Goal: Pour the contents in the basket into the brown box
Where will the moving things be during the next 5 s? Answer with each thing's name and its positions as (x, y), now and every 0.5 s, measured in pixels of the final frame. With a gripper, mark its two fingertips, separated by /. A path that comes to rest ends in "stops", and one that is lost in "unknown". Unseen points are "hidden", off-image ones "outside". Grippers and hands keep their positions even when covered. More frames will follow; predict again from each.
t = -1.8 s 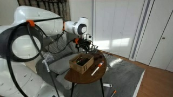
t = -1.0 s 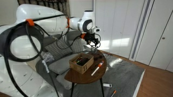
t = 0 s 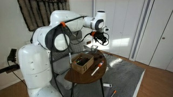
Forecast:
wire mesh basket: (94, 49) (94, 49) (94, 49) (94, 49) (94, 49) (94, 49) (94, 49) (94, 49) (94, 48) (91, 46) (90, 43)
small white ball: (93, 50) (93, 50) (93, 50) (93, 50) (93, 50) (93, 50) (93, 50) (93, 50) (93, 50) hidden (91, 44)
gripper: (103, 45)/(96, 43) (103, 47)/(96, 44) (105, 48)/(98, 46) (105, 48)/(98, 46) (105, 47)/(99, 46) (103, 48)/(97, 47) (101, 49)/(96, 47) (98, 49)/(96, 48) (97, 49)/(97, 49) (95, 45)/(95, 45) (94, 40)/(94, 40)

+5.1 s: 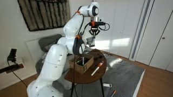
wire mesh basket: (91, 42) (92, 43) (92, 43) (93, 43) (95, 41) (93, 43) (91, 46) (88, 50) (87, 50) (89, 45) (91, 40)
small white ball: (91, 44) (92, 45) (92, 45) (94, 45) (95, 43) (94, 46) (92, 48) (89, 52) (87, 54) (87, 49) (87, 44)
blue pen: (92, 42) (93, 43) (93, 43) (94, 42) (96, 41) (94, 43) (92, 46) (89, 50) (87, 53) (87, 51) (87, 50)
gripper: (95, 39)/(94, 39) (96, 39)/(95, 39) (96, 39)/(95, 39) (97, 39)/(96, 39) (98, 36)/(98, 36) (96, 37)/(96, 37) (92, 40)/(92, 41) (91, 42)/(91, 42) (88, 48)/(88, 49) (94, 45)/(93, 45) (92, 38)/(91, 38)

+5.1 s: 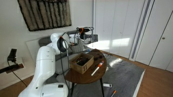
wire mesh basket: (91, 39) (90, 32) (91, 28) (92, 25) (92, 23) (101, 29) (110, 36) (108, 44) (106, 44) (103, 44) (101, 43)
white glue stick with orange cap: (101, 64) (101, 64) (101, 64) (102, 64) (103, 65) (107, 71) (110, 82) hidden hidden hidden hidden
small white ball: (87, 43) (81, 57) stops
blue pen: (87, 50) (86, 57) stops
gripper: (91, 36)/(91, 36) (89, 31)/(89, 32) (92, 25)/(91, 25) (92, 20)/(91, 21) (91, 19)/(90, 19) (99, 23)/(98, 23) (110, 30)/(110, 30) (107, 37)/(107, 38) (105, 39)/(105, 39) (103, 40)/(103, 40) (101, 39)/(101, 40)

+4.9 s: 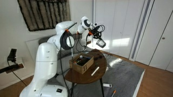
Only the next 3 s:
wire mesh basket: (101, 43) (99, 44) (100, 46) (96, 46) (93, 47) (93, 48) (92, 49)
gripper: (101, 39)/(101, 40) (100, 40)/(99, 40) (102, 43)/(102, 43) (102, 44)/(102, 44) (94, 46)/(93, 46) (97, 48)/(97, 48) (94, 48)/(94, 48)

